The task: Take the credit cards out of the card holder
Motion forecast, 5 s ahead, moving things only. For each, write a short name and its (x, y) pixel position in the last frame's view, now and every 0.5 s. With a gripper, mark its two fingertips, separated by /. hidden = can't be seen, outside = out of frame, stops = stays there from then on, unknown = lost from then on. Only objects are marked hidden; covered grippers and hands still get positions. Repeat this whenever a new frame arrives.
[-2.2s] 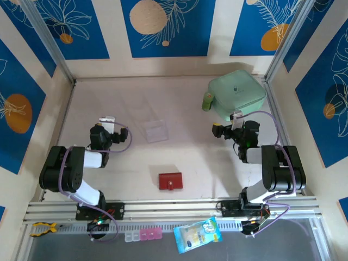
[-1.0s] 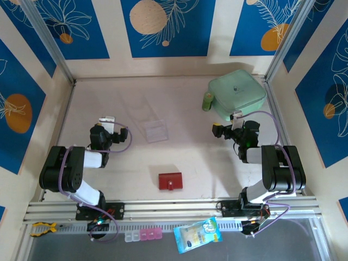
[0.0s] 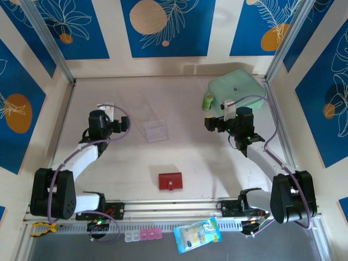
clear plastic card stand: (156, 131) (156, 131) (156, 131) (156, 131) (156, 131) (160, 129) (170, 128) stops
robot's left gripper: (107, 116)/(126, 117) (121, 126)/(137, 124) (128, 137)/(142, 132) (126, 143)/(140, 138) (124, 146)/(139, 140) (124, 146)/(139, 141) (124, 149)/(139, 143) (125, 149)/(139, 143) (132, 152)/(146, 147) (142, 153)/(154, 150) (149, 157)/(159, 154)
robot's right gripper: (207, 118)/(223, 113) (190, 124)/(200, 123) (175, 123)/(181, 123) (164, 121)/(168, 121) (165, 122)/(168, 122) (171, 122)/(171, 122) (182, 121)/(182, 121) (181, 121)/(183, 121) (179, 120)/(186, 120) (168, 160)/(180, 159) (166, 188)/(179, 188)

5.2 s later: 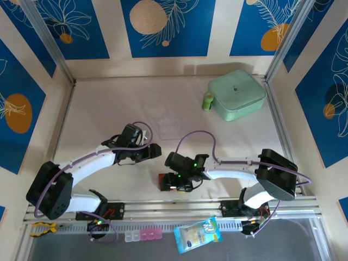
red card holder: (170, 181) (171, 181) (172, 179) (172, 179) (172, 177) (171, 175) (170, 164) stops
robot's left gripper: (150, 157)/(160, 154) (149, 156)/(160, 153) (151, 162)/(163, 160) (146, 165)/(158, 162) (132, 167)/(145, 162) (132, 169)/(145, 165) (139, 168)/(150, 163) (147, 167)/(156, 163) (160, 163)/(160, 163) (163, 161)/(163, 161) (163, 163)/(163, 163)
robot's right gripper: (165, 189)/(178, 189) (167, 176)/(180, 178) (170, 166)/(182, 169) (168, 177)/(187, 180) (162, 178)/(182, 180) (165, 174)/(180, 174) (164, 164)/(177, 163) (164, 166)/(180, 165) (170, 161)/(180, 161) (170, 163)/(176, 162) (169, 164)/(175, 163)

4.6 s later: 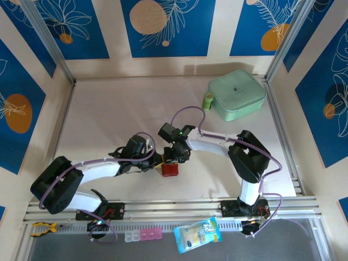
robot's left gripper: (163, 162)/(163, 162) (163, 164)/(163, 164) (162, 165)/(162, 165) (159, 169)/(159, 169) (161, 163)/(161, 163) (163, 166)/(163, 166) (164, 167)/(164, 167) (163, 166)/(164, 166) (163, 166)/(163, 166) (162, 165)/(164, 164) (157, 161)/(160, 159)
robot's right gripper: (169, 162)/(176, 162) (170, 164)/(174, 163) (172, 163)/(173, 163) (178, 161)/(178, 161) (174, 162)/(175, 162) (169, 163)/(169, 163) (178, 163)/(178, 163) (176, 162)/(180, 163) (175, 165)/(179, 165) (176, 165)/(177, 165) (184, 160)/(184, 160)

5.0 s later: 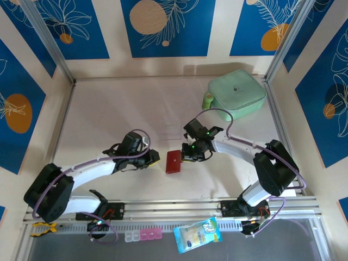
red card holder: (174, 162) (169, 165) (167, 167) (169, 167) (171, 168) stops
robot's left gripper: (156, 161)/(160, 159) (147, 157)/(153, 154) (152, 163)/(155, 162) (159, 166)/(159, 166) (157, 167)/(157, 167) (155, 168)/(156, 168) stops
robot's right gripper: (184, 160)/(184, 160) (176, 158)/(176, 158) (174, 160)/(174, 160) (190, 164)/(190, 164) (191, 167)/(192, 167) (191, 166)/(196, 166) (194, 161)/(202, 160) (174, 162)/(183, 160) (178, 166)/(190, 163) (182, 169)/(195, 166) (183, 169)/(195, 166)

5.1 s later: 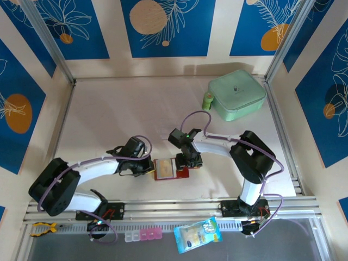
robot's left gripper: (154, 170)/(154, 169) (156, 164)/(156, 164) (160, 167)/(160, 167) (160, 167)/(160, 167) (159, 167)/(160, 167) (159, 168)/(159, 168) (159, 168)/(159, 168) (159, 167)/(159, 167) (162, 168)/(162, 168) stops
robot's right gripper: (183, 169)/(195, 166) (178, 161)/(189, 159) (172, 162)/(178, 163) (168, 164)/(172, 165) (168, 166)/(171, 166) (168, 166)/(171, 166) (170, 166)/(172, 167) (173, 165)/(175, 165) (170, 166)/(172, 166) (170, 167)/(173, 168) (171, 165)/(175, 165)

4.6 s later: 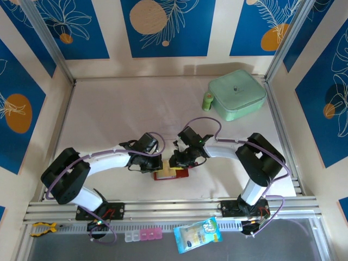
gold credit card: (169, 168) (170, 168) (170, 168) (171, 167) (171, 167) (172, 166) (177, 158) (177, 138) (175, 127) (175, 130) (174, 134)
robot's left gripper: (161, 169)/(161, 169) (161, 169)/(162, 169) (164, 169)/(164, 169) (164, 169)/(164, 169) (164, 169)/(164, 169) (163, 169)/(163, 169) (160, 165)/(160, 165) (153, 162)/(154, 162) (148, 162)/(150, 161) stops
robot's right gripper: (171, 167)/(174, 167) (172, 164)/(175, 164) (174, 165)/(178, 166) (173, 166)/(175, 167) (174, 166)/(175, 166) (178, 165)/(178, 165) (181, 157)/(181, 157) (182, 134)/(182, 134) (178, 121)/(178, 121) (177, 124)/(177, 124) (176, 131)/(176, 131)

